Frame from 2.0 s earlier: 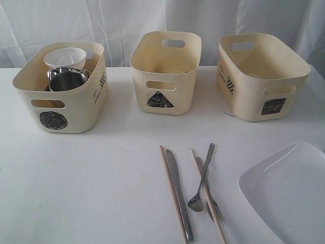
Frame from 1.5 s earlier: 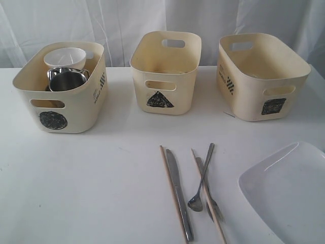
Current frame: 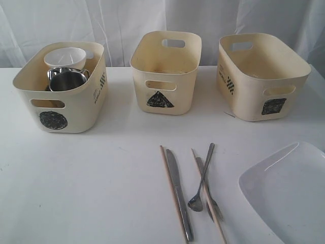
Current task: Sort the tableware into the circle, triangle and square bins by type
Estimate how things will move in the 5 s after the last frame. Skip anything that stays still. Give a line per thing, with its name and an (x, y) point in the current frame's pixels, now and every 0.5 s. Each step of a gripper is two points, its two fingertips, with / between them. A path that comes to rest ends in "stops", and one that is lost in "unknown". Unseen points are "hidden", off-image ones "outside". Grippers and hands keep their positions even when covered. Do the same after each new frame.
robot's right gripper: outside outside (264, 104)/(296, 122) (248, 124)/(279, 136) (206, 135)/(234, 141) (210, 141)/(239, 151) (199, 160)/(226, 167) (189, 159)/(215, 165) (196, 159)/(222, 167) (197, 162)/(220, 169) (201, 163)/(216, 168)

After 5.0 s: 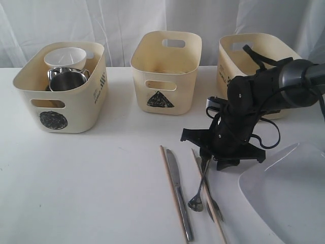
metal spoon: (202, 179) (201, 151) (201, 122) (198, 72) (194, 19) (184, 29) (176, 37) (170, 53) hidden hidden hidden
wooden chopstick: (209, 198) (213, 198) (216, 198) stops
robot's right gripper: (201, 163)/(216, 168) (207, 166)/(210, 167) (202, 124)/(203, 124) (197, 50)/(199, 51) outside (181, 8)/(183, 8) (172, 25)/(173, 24) (169, 33)/(174, 33) (163, 42)/(180, 42) (181, 92)/(199, 89) (188, 158)/(207, 152)

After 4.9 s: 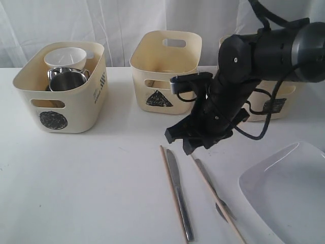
wooden chopstick: (217, 198) (217, 198) (217, 198) (217, 198) (217, 199) (216, 199) (213, 198) (202, 171) (186, 95) (194, 27) (192, 6)
robot's right gripper: (185, 151)/(204, 145) (203, 183)/(221, 176) (205, 191)/(222, 183) (203, 200)/(219, 192) (203, 200)/(215, 194) (204, 203)/(216, 197) (208, 202)/(211, 200) (195, 177)/(199, 175) (179, 104)/(183, 103) (188, 31)/(193, 30) (185, 8)/(189, 8)

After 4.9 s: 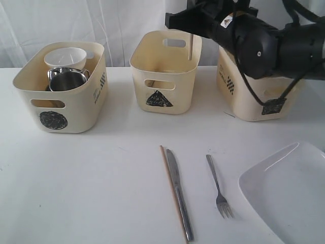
wooden chopstick: (192, 6) hidden hidden hidden (177, 69) stops
metal fork: (218, 188) (218, 188) (218, 188) (218, 188) (218, 188) (218, 188) (218, 188) (218, 188) (218, 188) (218, 188) (201, 145)
robot's right gripper: (189, 5)/(193, 5) (170, 28)/(174, 28) (162, 42)/(172, 41) (169, 71)/(180, 69) (193, 132)/(205, 130) (215, 173)/(232, 172) (203, 170)/(222, 168) (203, 176)/(222, 175) (203, 182)/(222, 180) (212, 184)/(215, 183) (193, 149)/(196, 148)

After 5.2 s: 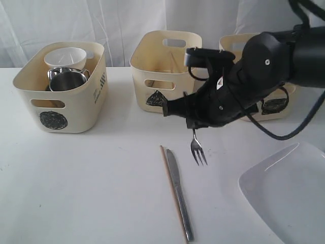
metal fork: (193, 127) (186, 72) (180, 41) (180, 33) (171, 37) (171, 45) (171, 59) hidden hidden hidden hidden
robot's right gripper: (189, 125)/(192, 125) (180, 68)/(183, 68) (174, 40)/(177, 40) (176, 34)/(179, 35) (168, 35)/(170, 35) (169, 43)/(171, 43) (168, 54)/(172, 54) (164, 57)/(178, 56) (175, 65)/(189, 64) (202, 86)/(219, 84) (221, 97)/(240, 94)

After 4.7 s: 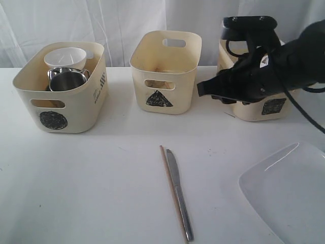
robot's right gripper: (211, 94)/(229, 92) (225, 92)/(244, 89) (231, 95)/(251, 91) (233, 102)/(253, 98) (236, 152)/(256, 149) (187, 174)/(206, 167) (172, 187)/(189, 178) (162, 202)/(178, 191) (165, 212)/(181, 200) (163, 209)/(179, 198) (164, 198)/(181, 192)

